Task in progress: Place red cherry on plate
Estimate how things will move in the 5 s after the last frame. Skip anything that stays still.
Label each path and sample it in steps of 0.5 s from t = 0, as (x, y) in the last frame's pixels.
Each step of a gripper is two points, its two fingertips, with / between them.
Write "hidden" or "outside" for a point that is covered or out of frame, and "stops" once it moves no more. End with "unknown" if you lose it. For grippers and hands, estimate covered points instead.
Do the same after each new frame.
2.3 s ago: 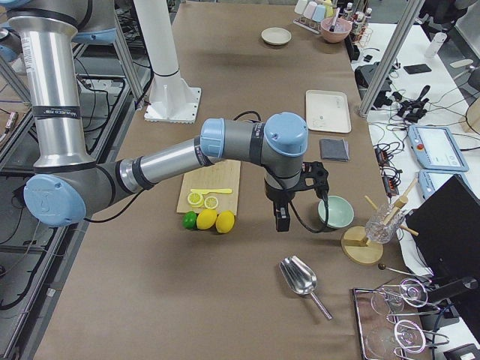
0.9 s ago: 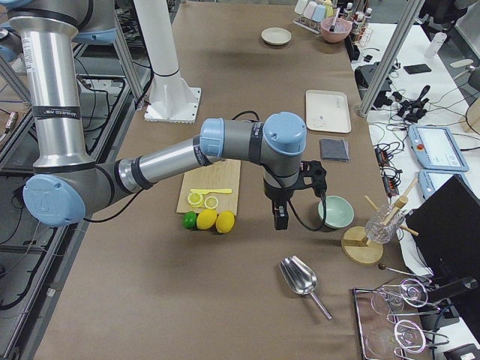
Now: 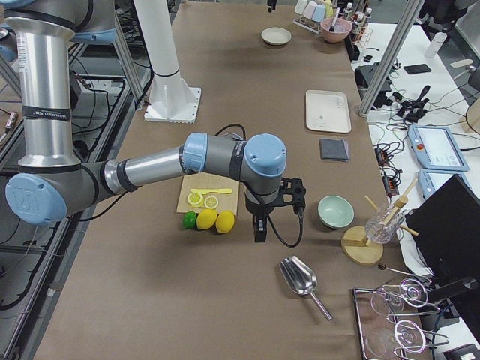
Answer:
left gripper: (260, 241)/(260, 237) (258, 242)/(258, 237) (257, 242)/(257, 238) (257, 243)/(257, 238) (257, 243)/(257, 239) (256, 244)/(256, 239) (254, 244)/(254, 240) (253, 245)/(253, 240) (253, 245)/(253, 241) (252, 245)/(252, 241) (246, 246)/(247, 242)
right gripper: (270, 13)/(270, 11) (273, 18)/(273, 16) (274, 23)/(274, 21) (274, 26)/(274, 23) (274, 28)/(274, 26) stops

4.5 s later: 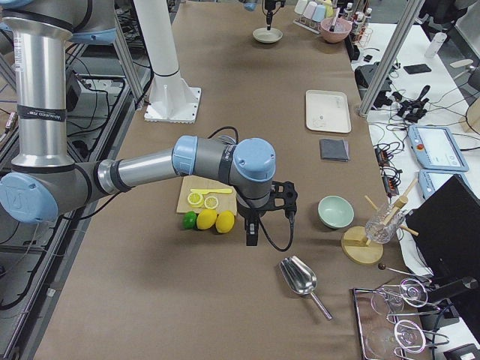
cream round plate: (268, 34) (272, 34) (277, 34) (280, 38) (275, 69) (268, 87) (265, 98) (262, 102) stops
left gripper: (252, 245)/(252, 241) (247, 246)/(247, 242) (242, 247)/(242, 243) (236, 249)/(237, 244) (232, 254)/(232, 249) (229, 256)/(230, 252) (227, 254)/(227, 250) (226, 255)/(227, 250) (226, 255)/(227, 250) (228, 253)/(228, 249) (232, 246)/(233, 242)
right gripper: (269, 30)/(269, 29) (272, 30)/(272, 29) (276, 31)/(276, 29) (278, 34)/(278, 33) (274, 63)/(274, 62) (267, 80)/(267, 79) (265, 89)/(265, 87) (263, 92)/(263, 90) (265, 85)/(265, 83) (279, 50)/(279, 48) (281, 34)/(281, 32)

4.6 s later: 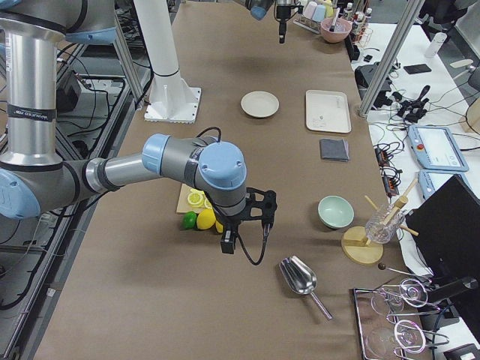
left gripper: (228, 253)/(229, 248) (233, 245)/(233, 240) (237, 237)/(238, 233) (242, 230)/(243, 225) (249, 226)/(250, 222) (254, 203)/(254, 199) (254, 150)/(254, 147) (240, 151)/(240, 148) (226, 154)/(225, 151) (220, 156)/(219, 153) (217, 157)/(217, 154)
right gripper: (282, 43)/(282, 41) (280, 32)/(281, 30) (279, 20)/(279, 18) (277, 10)/(278, 8) outside outside outside outside outside outside outside

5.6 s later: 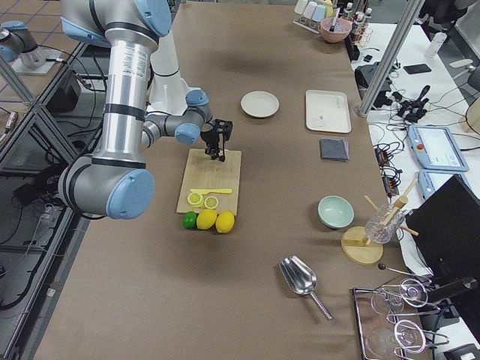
pair of dark red cherries: (218, 157) (218, 156) (222, 146) (235, 117) (251, 93) (260, 90) (264, 95) (267, 100) (266, 103) stops
left gripper: (215, 158)/(214, 155) (215, 157)/(214, 154) (218, 147)/(217, 144) (231, 117)/(231, 114) (248, 92)/(248, 89) (257, 90)/(257, 87) (262, 95)/(262, 92) (264, 100)/(264, 97) (263, 104)/(263, 101) stops

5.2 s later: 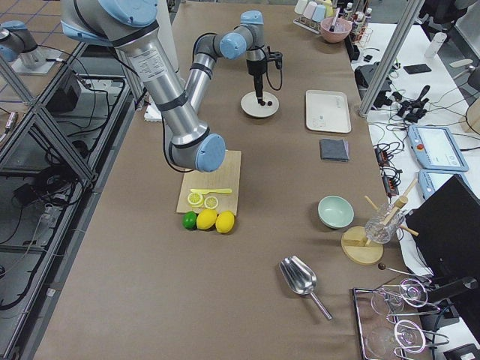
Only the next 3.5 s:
left gripper: (260, 103)/(260, 101) (278, 137)/(278, 134) (279, 167)/(279, 163) (277, 195)/(277, 191) (275, 224)/(275, 219) (274, 230)/(274, 225) (273, 236)/(273, 231) (272, 241)/(272, 236)

